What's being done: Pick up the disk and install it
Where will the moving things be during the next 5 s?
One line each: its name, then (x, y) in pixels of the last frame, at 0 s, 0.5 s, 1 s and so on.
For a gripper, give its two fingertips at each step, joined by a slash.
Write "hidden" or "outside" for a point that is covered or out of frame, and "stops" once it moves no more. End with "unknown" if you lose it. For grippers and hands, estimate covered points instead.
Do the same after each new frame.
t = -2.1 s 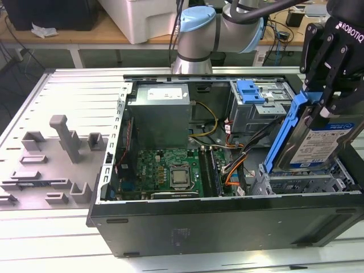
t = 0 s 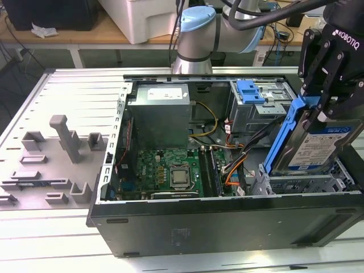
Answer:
hard disk in blue caddy: (312, 140) (312, 141) (311, 143) (311, 144) (310, 145) (309, 146) (309, 147) (308, 148) (307, 150) (307, 151) (304, 156)
gripper: (304, 113)/(313, 126) (304, 114)/(312, 127) (303, 115)/(312, 128) (302, 116)/(311, 130) (302, 118)/(310, 131) (301, 119)/(310, 132) (301, 120)/(309, 133) (300, 121)/(309, 135) (300, 123)/(308, 137) stops

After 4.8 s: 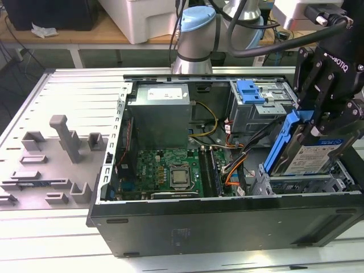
hard disk in blue caddy: (307, 152) (301, 162) (296, 171) (291, 181) (286, 190) stops
gripper: (299, 125)/(307, 139) (299, 126)/(307, 139) (299, 126)/(307, 139) (299, 126)/(307, 139) (298, 124)/(309, 141) (297, 120)/(311, 143) (297, 120)/(311, 143) (297, 120)/(311, 143) (299, 120)/(313, 143) (308, 120)/(323, 143) (319, 119)/(335, 142)

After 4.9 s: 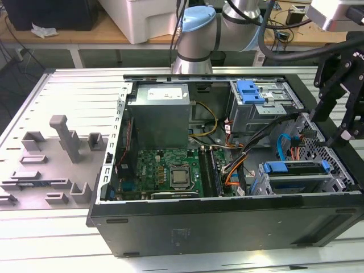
gripper: (319, 119)/(335, 142) (320, 118)/(334, 141) (325, 119)/(337, 141) (326, 119)/(338, 140) (324, 115)/(334, 136) (323, 115)/(333, 135) (323, 115)/(332, 134) (324, 118)/(334, 135) (324, 116)/(334, 132) (319, 110)/(329, 124) (315, 108)/(324, 120)

